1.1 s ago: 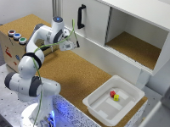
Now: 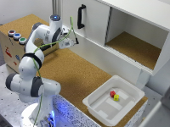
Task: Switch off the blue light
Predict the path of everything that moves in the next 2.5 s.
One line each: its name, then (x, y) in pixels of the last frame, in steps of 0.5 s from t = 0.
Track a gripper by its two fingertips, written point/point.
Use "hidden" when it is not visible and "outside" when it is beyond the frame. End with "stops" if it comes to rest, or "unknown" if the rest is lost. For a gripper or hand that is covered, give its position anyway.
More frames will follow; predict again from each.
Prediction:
gripper: (62, 41)/(52, 44) (52, 34)/(44, 39) (36, 26)/(29, 31) (32, 24)/(24, 29) (24, 25)/(17, 29) (22, 24)/(16, 28)

